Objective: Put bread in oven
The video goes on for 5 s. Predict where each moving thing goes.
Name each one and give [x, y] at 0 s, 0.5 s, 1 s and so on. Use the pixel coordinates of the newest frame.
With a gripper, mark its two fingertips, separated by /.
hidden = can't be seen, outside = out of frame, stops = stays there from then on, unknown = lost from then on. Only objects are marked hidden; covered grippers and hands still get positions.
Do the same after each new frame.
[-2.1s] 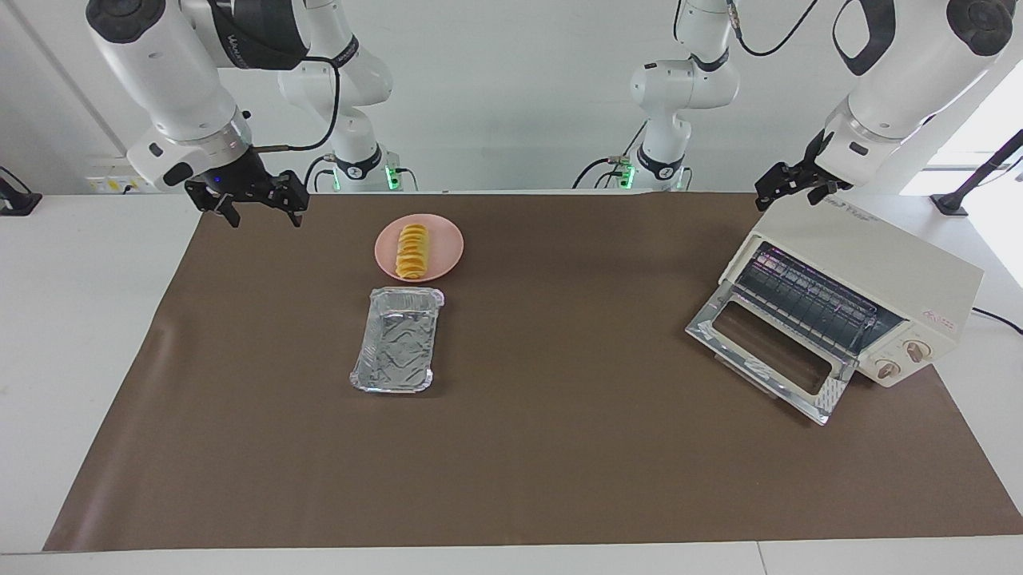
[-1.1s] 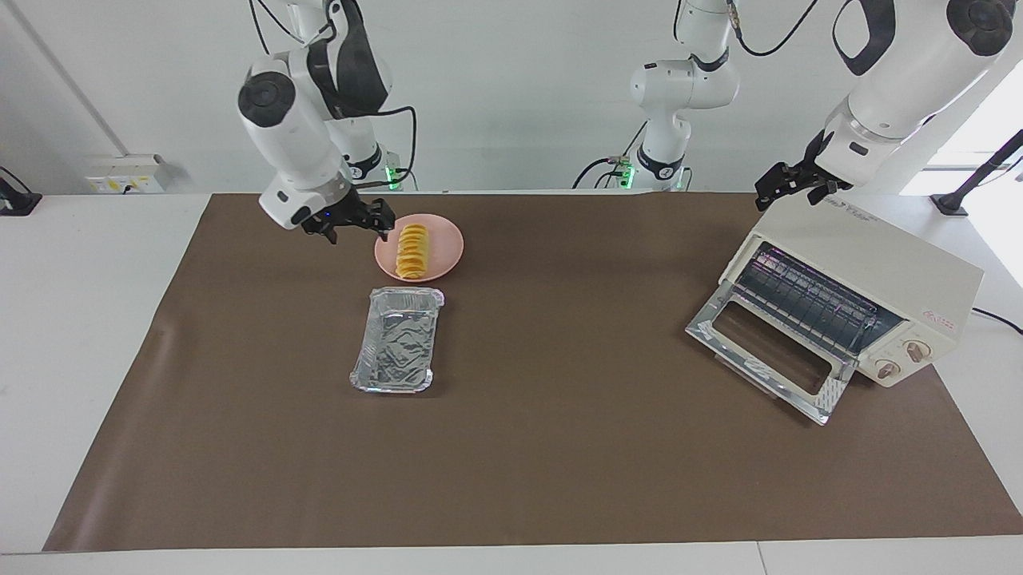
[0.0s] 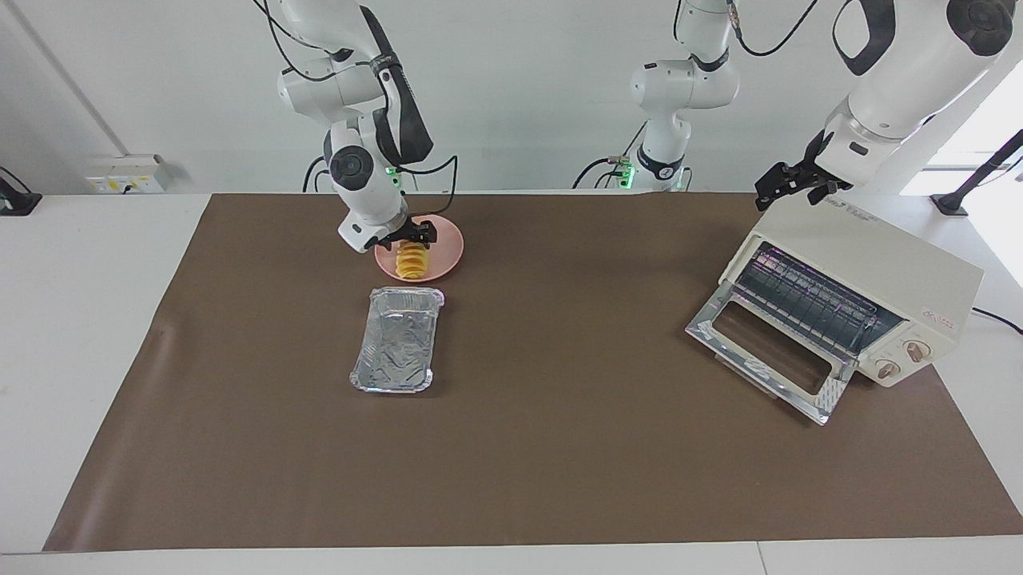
yellow ridged bread loaf: [412, 251] [412, 251] [419, 244] [414, 294] [417, 347] [417, 350] [412, 348] [412, 347] [412, 346] [412, 347] [425, 358]
robot's right gripper: [390, 247]/[427, 246] [403, 248]/[424, 248] [417, 236]/[422, 236] [412, 279]/[416, 279] [414, 341]/[418, 340] [413, 344]/[417, 343] [402, 344]/[411, 342] [347, 344]/[392, 337] [343, 335]/[377, 331] [363, 332]/[364, 331] [380, 333]/[381, 333]

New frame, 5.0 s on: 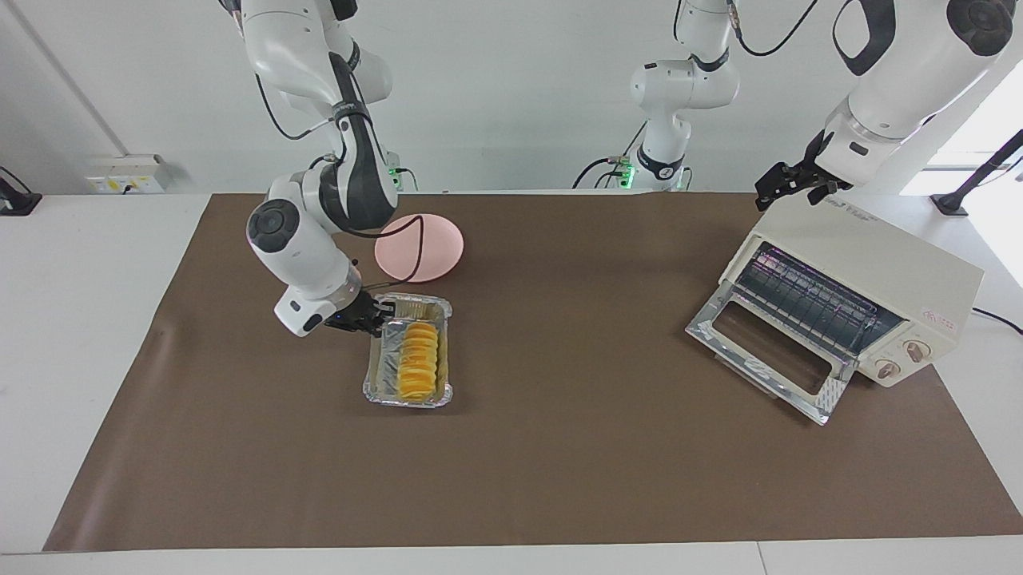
yellow ridged bread loaf: [419, 359] [494, 353] [574, 350] [593, 355] stops
aluminium foil tray: [409, 350] [487, 345] [568, 342] [588, 345] stops
robot's left gripper: [764, 206]/[813, 200] [764, 206]/[813, 200] [764, 206]/[813, 200] [764, 206]/[813, 200] [758, 207]/[807, 201] [700, 239]/[752, 238] [601, 311]/[650, 312] [546, 320]/[592, 323] [548, 337]/[594, 340] [537, 340]/[581, 342] [538, 341]/[561, 339]
robot's right gripper: [374, 334]/[375, 334] [487, 310]/[488, 310] [546, 323]/[547, 323] [554, 326]/[555, 326] [537, 325]/[562, 324] [474, 301]/[523, 297] [346, 261]/[400, 251] [285, 228]/[338, 218] [273, 227]/[323, 221] [267, 223]/[322, 216] [261, 223]/[317, 217]

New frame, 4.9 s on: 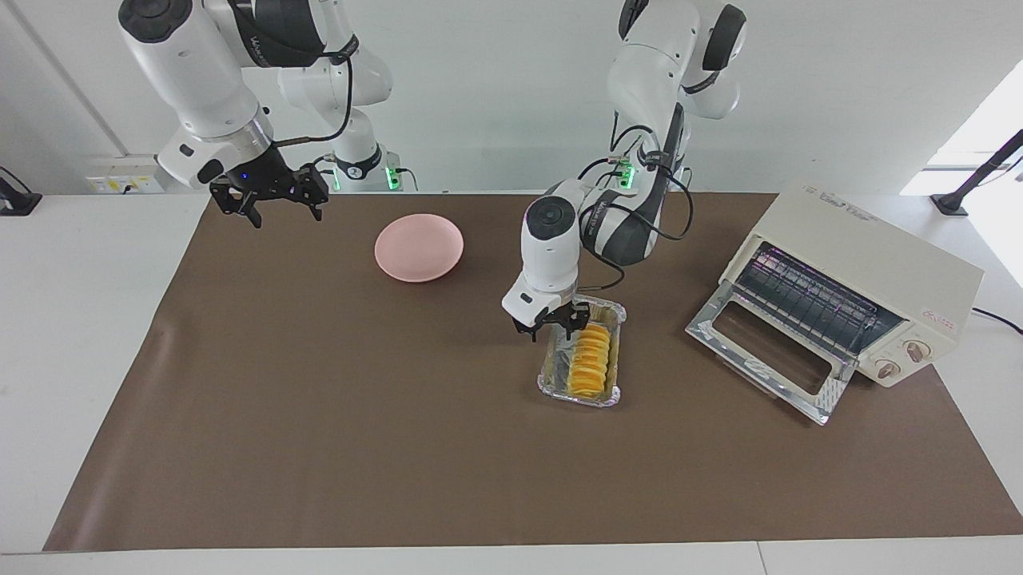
yellow ridged bread loaf: [590, 359] [594, 353] [676, 352] [751, 333] [794, 324] [811, 315] [817, 310] [818, 300] stops
aluminium foil tray: [582, 350] [589, 345] [670, 342] [746, 330] [791, 325] [808, 317] [814, 311] [817, 303] stops
robot's left gripper: [534, 340]/[567, 339] [555, 343]/[555, 342] [625, 336]/[625, 336] [723, 337]/[723, 337] [764, 339]/[764, 338] [797, 333]/[797, 333] [797, 325]/[798, 324] [794, 317]/[795, 316] [788, 318]/[798, 308] [772, 335]/[808, 306] [770, 335]/[813, 309]

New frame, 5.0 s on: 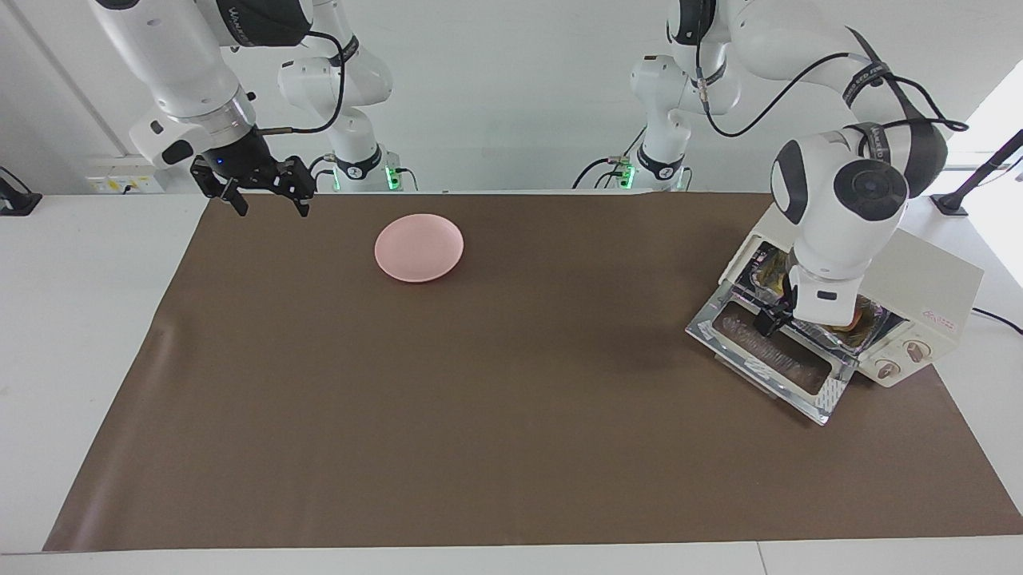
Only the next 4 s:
robot's left gripper: [771, 334]/[813, 308] [760, 305]/[808, 287] [775, 261]/[825, 248] [765, 248]/[815, 240] [757, 235]/[807, 229] [748, 233]/[797, 227] [748, 235]/[798, 230] [756, 230]/[807, 225] [760, 228]/[812, 223]

